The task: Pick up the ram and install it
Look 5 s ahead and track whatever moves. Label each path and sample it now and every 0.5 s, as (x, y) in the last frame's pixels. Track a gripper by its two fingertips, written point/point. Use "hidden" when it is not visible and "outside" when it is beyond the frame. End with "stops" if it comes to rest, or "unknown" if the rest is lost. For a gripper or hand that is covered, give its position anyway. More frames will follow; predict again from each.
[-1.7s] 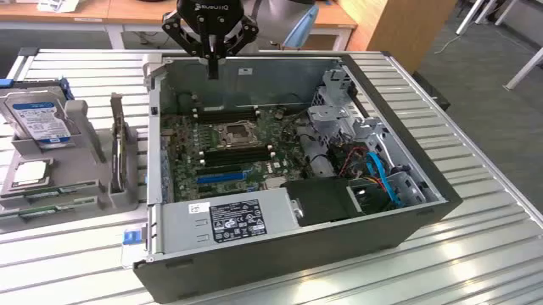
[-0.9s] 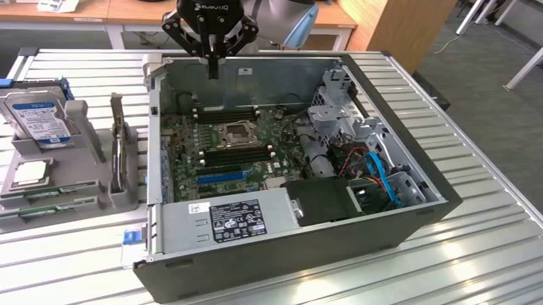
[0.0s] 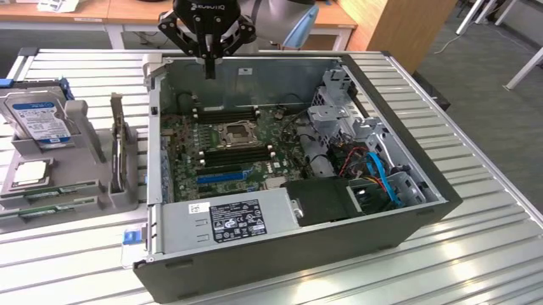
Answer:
black two-finger gripper: (208, 79)/(213, 79) (202, 79)/(208, 79) (197, 79)/(202, 79) (192, 79)/(197, 79) (185, 79)/(190, 79) (179, 80)/(184, 80) (172, 80)/(177, 80) (165, 80)/(170, 80) (157, 80)/(162, 80) (148, 80)/(154, 80) (142, 81)/(148, 80)

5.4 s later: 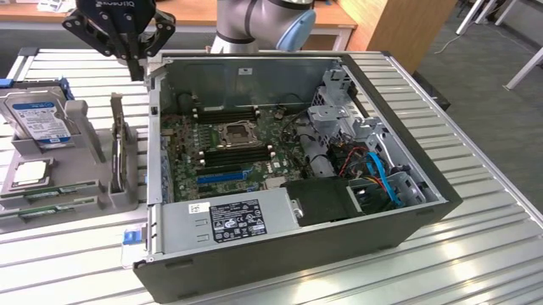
black two-finger gripper: (135, 81)/(141, 80) (126, 81)/(132, 81) (116, 82)/(123, 81) (106, 82)/(113, 81) (96, 82)/(103, 82) (86, 82)/(93, 82) (76, 83)/(83, 83) (66, 83)/(73, 83) (55, 84)/(62, 84) (44, 84)/(52, 84) (33, 84)/(41, 84)

